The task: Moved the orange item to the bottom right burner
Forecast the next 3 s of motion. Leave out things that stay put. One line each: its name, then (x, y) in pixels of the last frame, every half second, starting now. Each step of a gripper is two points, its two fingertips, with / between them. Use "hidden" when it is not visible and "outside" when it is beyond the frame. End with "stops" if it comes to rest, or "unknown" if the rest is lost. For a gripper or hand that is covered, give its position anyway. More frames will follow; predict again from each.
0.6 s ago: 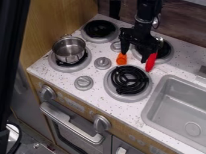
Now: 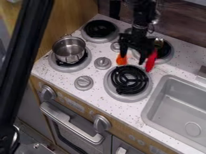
orange toy carrot: (122, 59) (122, 59) (124, 57) (128, 52) (129, 70) (130, 81) (131, 80)
black robot gripper: (123, 58)/(140, 65) (117, 59)/(132, 64) (115, 57)/(129, 62) (121, 52)/(134, 57) (121, 70)/(137, 75) (121, 81)/(142, 87) (121, 82)/(141, 86)

